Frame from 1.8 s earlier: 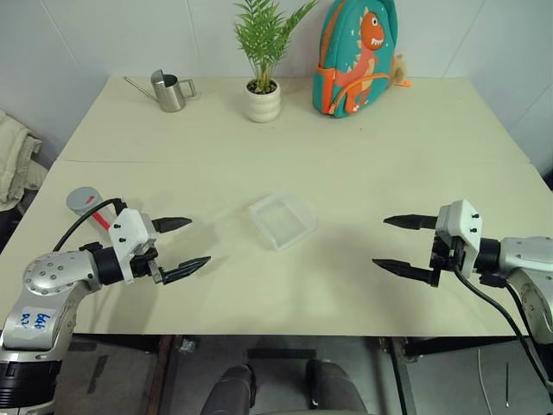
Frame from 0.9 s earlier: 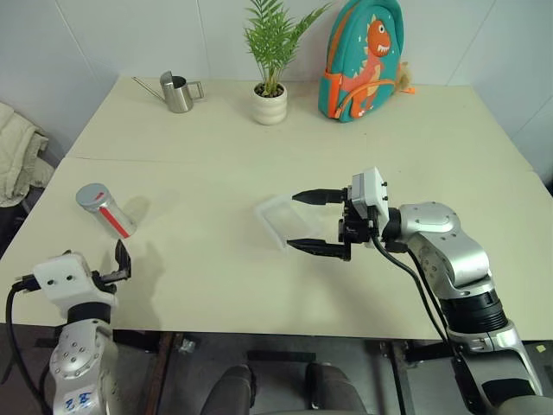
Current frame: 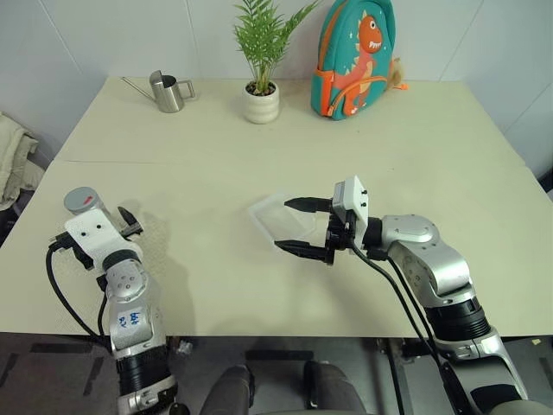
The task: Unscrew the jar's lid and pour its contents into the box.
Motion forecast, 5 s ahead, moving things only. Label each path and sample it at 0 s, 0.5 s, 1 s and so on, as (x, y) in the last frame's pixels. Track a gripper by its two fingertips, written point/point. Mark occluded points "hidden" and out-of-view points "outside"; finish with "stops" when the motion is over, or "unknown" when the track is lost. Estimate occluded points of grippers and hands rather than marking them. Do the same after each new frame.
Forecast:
silver jar with red stripe: (97, 214) (96, 215) (125, 179) (214, 189) (265, 215) (274, 219) (276, 237) (267, 234) (262, 222) (265, 215) (268, 208)
grey lid with red arrow: (81, 200) (80, 201) (109, 160) (207, 166) (264, 192) (273, 197) (279, 218) (269, 215) (263, 201) (265, 192) (268, 183)
left gripper: (118, 207)/(73, 224) (104, 199)/(73, 212) (137, 159)/(105, 169) (232, 183)/(211, 175) (285, 219)/(273, 197) (296, 223)/(283, 199) (302, 246)/(292, 215) (290, 242)/(282, 212) (278, 229)/(274, 203) (287, 220)/(278, 195) (295, 211)/(282, 187)
right gripper: (274, 243)/(283, 203) (275, 245)/(285, 205) (284, 233)/(297, 195) (265, 212)/(281, 174) (253, 205)/(266, 169) (259, 209)/(268, 178) (270, 236)/(266, 192) (262, 233)/(260, 184) (249, 219)/(256, 173) (279, 197)/(289, 156) (309, 175)/(321, 139)

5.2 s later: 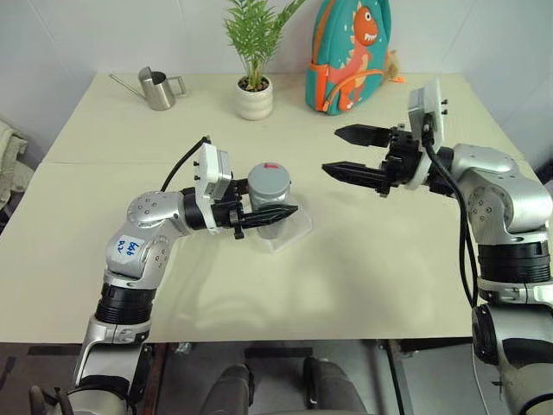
grey lid with red arrow: (269, 179) (270, 181) (273, 179) (271, 178) (268, 178) (267, 179) (268, 180) (270, 181) (269, 181) (269, 181) (290, 184)
right gripper: (321, 166)/(334, 132) (260, 199)/(267, 155) (254, 194)/(263, 150) (266, 197)/(275, 157) (279, 202)/(286, 163) (279, 203)/(283, 163) (246, 193)/(252, 147) (248, 192)/(255, 150) (252, 194)/(257, 154) (255, 196)/(260, 157) (276, 194)/(282, 167)

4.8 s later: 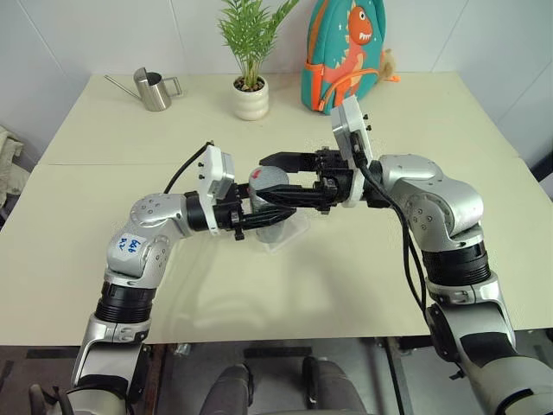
silver jar with red stripe: (270, 208) (262, 204) (257, 191) (252, 170) (245, 150) (264, 146) (269, 141) (277, 150) (269, 123) (177, 146) (95, 177)
grey lid with red arrow: (269, 181) (322, 188) (372, 204) (371, 210) (377, 212) (386, 214) (384, 214) (384, 214) (382, 213) (377, 211) (374, 210)
small amber capsule: hidden hidden hidden hidden hidden hidden (276, 210) (269, 213) (268, 213) (263, 213) (261, 213)
left gripper: (297, 210)/(283, 186) (290, 206)/(275, 183) (286, 191)/(270, 171) (281, 171)/(264, 151) (268, 161)/(262, 134) (292, 144)/(278, 140) (298, 148)/(284, 142) (304, 163)/(291, 156) (300, 124)/(284, 121) (198, 136)/(174, 139) (107, 158)/(79, 166)
right gripper: (255, 193)/(258, 162) (308, 195)/(318, 175) (359, 205)/(375, 195) (362, 197)/(388, 180) (339, 224)/(356, 193) (331, 225)/(350, 195) (332, 226)/(350, 196) (330, 222)/(347, 195) (326, 224)/(342, 195) (327, 223)/(344, 193) (325, 222)/(342, 190)

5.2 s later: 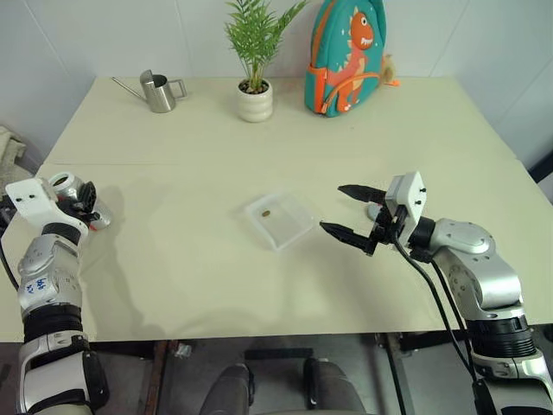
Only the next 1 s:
silver jar with red stripe: (80, 201) (78, 209) (91, 217)
left gripper: (91, 182)/(66, 191) (109, 202)/(62, 208) (142, 271)/(116, 242)
right gripper: (319, 223)/(337, 188) (323, 230)/(339, 194) (344, 230)/(358, 192)

